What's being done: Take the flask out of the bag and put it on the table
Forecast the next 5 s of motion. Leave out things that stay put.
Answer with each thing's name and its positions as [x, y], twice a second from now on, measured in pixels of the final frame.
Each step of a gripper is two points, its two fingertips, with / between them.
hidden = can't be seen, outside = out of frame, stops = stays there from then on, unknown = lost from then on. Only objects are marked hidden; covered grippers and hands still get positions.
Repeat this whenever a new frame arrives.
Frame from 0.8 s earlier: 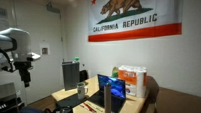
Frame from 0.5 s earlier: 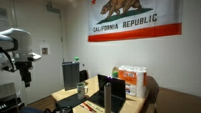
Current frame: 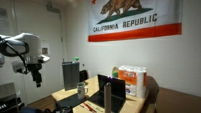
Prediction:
stainless steel flask: [66, 111] [66, 111] [66, 111] [66, 111] [66, 111] [66, 111] [66, 111] [65, 112] [61, 110] [62, 103] [65, 85]
gripper: [39, 86]/[35, 81] [56, 88]/[51, 84] [64, 96]/[59, 91] [65, 104]/[60, 99] [65, 110]/[60, 105] [64, 112]/[59, 106] outside/[55, 111] outside [58, 110]/[57, 110] [59, 95]/[59, 95] [62, 77]/[61, 77]

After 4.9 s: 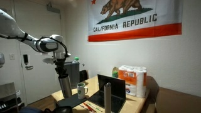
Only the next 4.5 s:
stainless steel flask: [65, 86] [63, 76] [63, 80] [63, 85] [64, 87] stops
gripper: [62, 79]/[62, 79] [60, 70]/[59, 70] [60, 75]/[60, 75] [60, 81]/[60, 81] [61, 83]/[61, 83] [62, 83]/[62, 83] [64, 82]/[61, 81] [66, 80]/[60, 78] [66, 74]/[61, 72] [65, 76]/[60, 74]

